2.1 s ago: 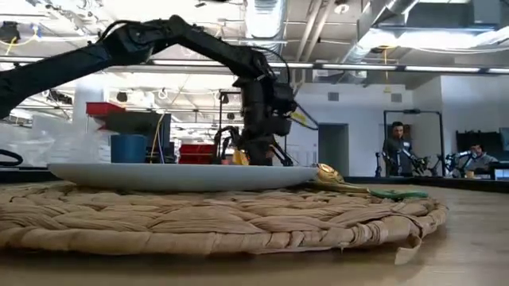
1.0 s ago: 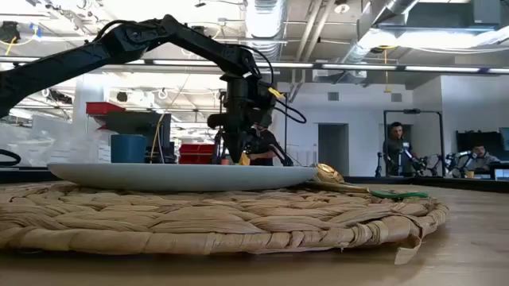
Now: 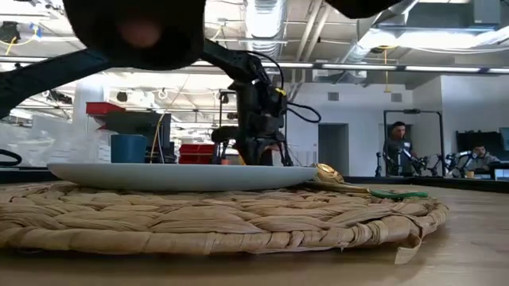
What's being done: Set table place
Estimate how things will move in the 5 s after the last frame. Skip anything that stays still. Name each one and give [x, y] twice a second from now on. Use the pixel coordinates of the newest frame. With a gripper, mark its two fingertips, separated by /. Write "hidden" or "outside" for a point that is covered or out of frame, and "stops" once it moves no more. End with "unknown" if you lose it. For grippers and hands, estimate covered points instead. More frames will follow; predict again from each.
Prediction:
left gripper: [247, 171]/[255, 171] [245, 172]/[252, 172] [242, 173]/[249, 173] [239, 173]/[246, 173] [235, 171]/[241, 171] [265, 153]/[271, 150] [257, 162]/[268, 159] [250, 168]/[261, 167] [246, 172]/[254, 171] [242, 175]/[249, 175] [233, 169]/[238, 169]

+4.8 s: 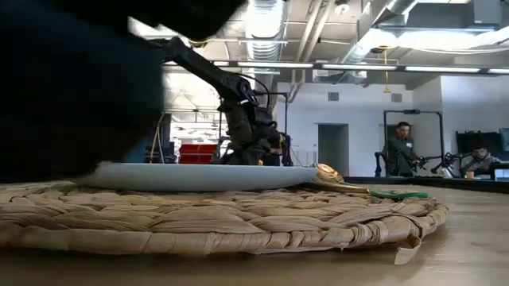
gray cloth napkin: hidden [225, 164] [188, 159] [142, 152] [99, 152] [60, 158] [27, 161] [23, 155] [21, 158] [21, 172] [23, 175]
blue cup: [128, 155] [128, 155] [128, 155] [122, 155] [119, 155] stops
left gripper: [242, 176]/[248, 176] [219, 160]/[222, 160] [184, 153]/[187, 153] [133, 142]/[137, 141] [85, 136]/[89, 136] [38, 134]/[42, 134] [1, 129]/[5, 129] [4, 110]/[7, 110] [0, 104]/[0, 103] [0, 110]/[0, 107] [100, 136]/[106, 135]

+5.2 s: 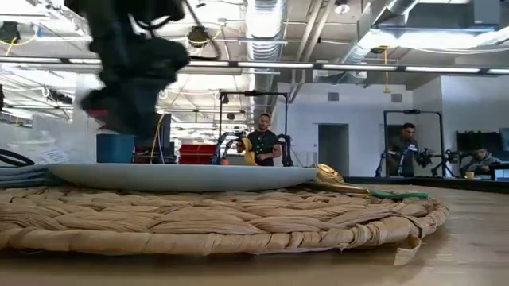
gray cloth napkin: [24, 176] [24, 176] [24, 176] [24, 176] [26, 177] [32, 179] [40, 183] [46, 186] stops
round woven placemat: [213, 217] [213, 217] [213, 217] [213, 217] [215, 216] [221, 214] [253, 209] [300, 205] [310, 204] stops
pale round plate: [183, 176] [183, 176] [183, 176] [183, 176] [185, 176] [195, 176] [227, 176] [268, 177] [278, 177] stops
gold spoon with green handle: [366, 184] [366, 184] [366, 184] [366, 184] [367, 184] [373, 184] [393, 184] [420, 184] [425, 184] stops
gold knife with green handle: [355, 189] [355, 189] [355, 189] [355, 189] [356, 189] [361, 189] [380, 189] [406, 189] [412, 189] stops
left gripper: [140, 147]/[148, 146] [181, 107]/[186, 106] [190, 68]/[194, 67] [177, 69]/[181, 68] [173, 70]/[177, 69] [173, 70]/[177, 69] [173, 71]/[177, 70] [174, 71]/[178, 70] [164, 71]/[168, 70] [122, 87]/[127, 86] [54, 125]/[62, 124]
right gripper: outside outside [322, 100]/[326, 104] [285, 150]/[289, 153] [291, 172]/[296, 175] [306, 176]/[311, 179] [329, 176]/[334, 179] [359, 174]/[365, 177] [370, 156]/[375, 160] [380, 124]/[383, 128] [390, 99]/[392, 102]

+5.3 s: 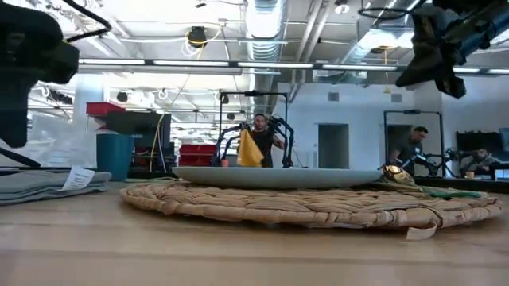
gray cloth napkin: [46, 186] [53, 187] [61, 188] [65, 189] stops
gold fork with green handle: [169, 179] [169, 179] [169, 179] [169, 179] [169, 179] [169, 179] [170, 175] [178, 157] [186, 138] [171, 127] [121, 128]
left gripper: [14, 148]/[23, 146] [72, 128]/[80, 126] [130, 107]/[136, 106] [178, 92]/[182, 90] [187, 134]/[192, 133] [171, 167]/[181, 165] [168, 170]/[175, 169] [178, 153]/[184, 153] [189, 136]/[194, 136] [179, 127]/[184, 127] [139, 130]/[145, 130]
right gripper: [395, 83]/[398, 87] [396, 79]/[398, 83] [396, 75]/[398, 79] [396, 73]/[398, 77] [395, 70]/[398, 76] stops

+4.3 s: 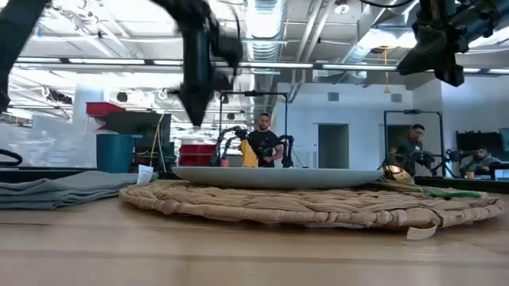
gold fork with green handle: [191, 127] [141, 128] [91, 129] [71, 140] [70, 163] [75, 177] [80, 181] stops
left gripper: [196, 126]/[200, 126] [155, 129]/[161, 129] [114, 132]/[121, 131] [95, 142]/[103, 141] [91, 163]/[100, 162] [88, 173]/[100, 173] [116, 160]/[133, 159] [147, 129]/[160, 128] [138, 109]/[144, 109] [117, 124]/[126, 122] [118, 146]/[129, 144]
right gripper: [397, 68]/[400, 74] [397, 68]/[400, 74] [397, 68]/[400, 74] [397, 68]/[400, 74] [397, 68]/[401, 74] [400, 64]/[402, 69] [401, 68]/[404, 73] [400, 73]/[403, 79] [398, 67]/[401, 78] [396, 69]/[399, 83] [394, 77]/[398, 91]

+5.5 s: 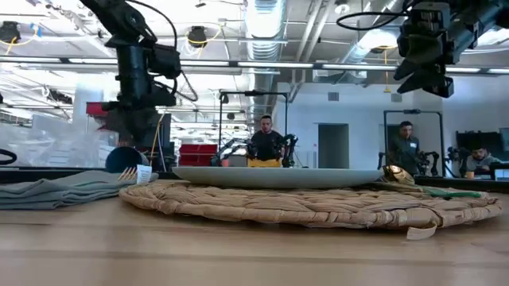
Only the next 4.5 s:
blue cup: [126, 164] [144, 165] [162, 165] [173, 167] [162, 166] [153, 165] [150, 164] [150, 163] [154, 163] [164, 165]
left gripper: [130, 146]/[141, 144] [128, 157]/[139, 156] [126, 168]/[137, 168] [155, 130]/[161, 129] [157, 121]/[162, 119] [139, 134]/[149, 131] [127, 144]/[138, 138] [122, 148]/[134, 140] [125, 149]/[138, 139] [143, 147]/[154, 139]
right gripper: [394, 79]/[398, 91] [397, 79]/[401, 92] [401, 79]/[404, 93] [394, 80]/[397, 94] [373, 84]/[376, 100] [361, 79]/[362, 96] [359, 77]/[360, 94] [357, 74]/[359, 92] [355, 70]/[357, 88] [357, 68]/[358, 87]

